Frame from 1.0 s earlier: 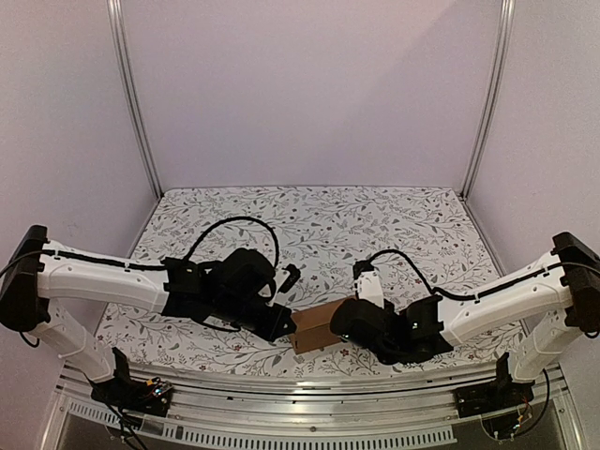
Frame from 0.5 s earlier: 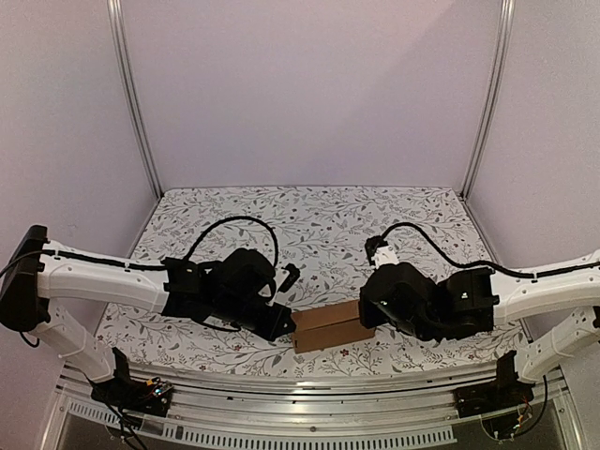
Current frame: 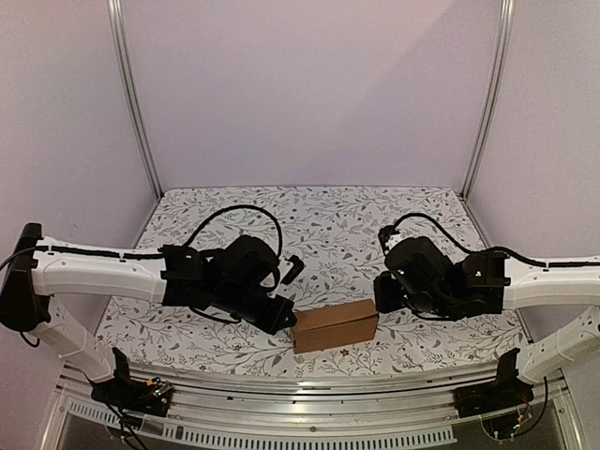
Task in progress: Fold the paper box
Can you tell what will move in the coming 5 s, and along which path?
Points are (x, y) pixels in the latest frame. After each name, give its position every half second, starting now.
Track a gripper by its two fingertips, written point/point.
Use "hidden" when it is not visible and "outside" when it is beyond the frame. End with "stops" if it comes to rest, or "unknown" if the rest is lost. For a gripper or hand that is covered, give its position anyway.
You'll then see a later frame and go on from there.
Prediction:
brown cardboard box: (335, 325) (334, 325) (333, 325) (333, 325) (333, 325) (331, 324) (329, 324) (321, 319) (300, 310) (280, 304) (265, 306)
robot's left gripper: (294, 321)/(294, 321) (317, 317)/(317, 317) (323, 324)/(323, 324) (323, 324)/(323, 324) (323, 324)/(323, 324) (308, 310)/(309, 310) (288, 275)/(288, 275) (282, 291)/(282, 291) (267, 298)/(267, 298) (260, 295)/(260, 295) (238, 287)/(238, 287)
robot's right gripper: (376, 282)/(376, 282) (374, 302)/(374, 302) (372, 301)/(372, 301) (372, 285)/(372, 285) (376, 304)/(376, 304) (381, 294)/(381, 294) (366, 330)/(366, 330) (349, 317)/(349, 317) (312, 302)/(312, 302) stops

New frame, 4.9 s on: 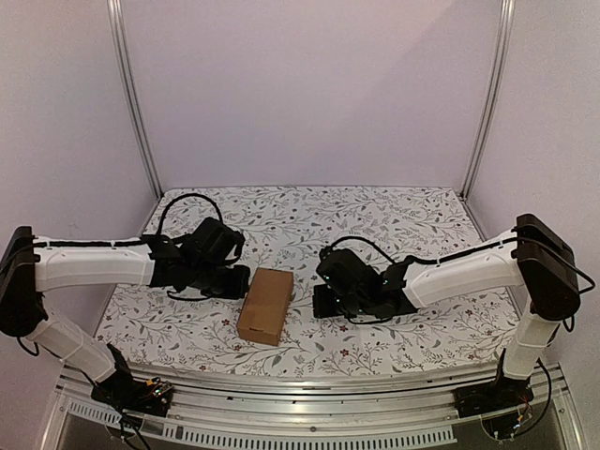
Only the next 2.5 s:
brown cardboard box: (265, 306) (265, 306) (288, 305) (301, 304) stops
robot's left gripper: (246, 288)/(246, 288) (239, 301)/(239, 301) (268, 302)/(268, 302) (266, 297)/(270, 296) (208, 257)/(242, 255) (160, 239)/(195, 242)
robot's right gripper: (317, 299)/(317, 299) (318, 304)/(319, 304) (341, 314)/(345, 313) (366, 289)/(384, 286) (405, 261)/(445, 254) (449, 246)/(491, 243)

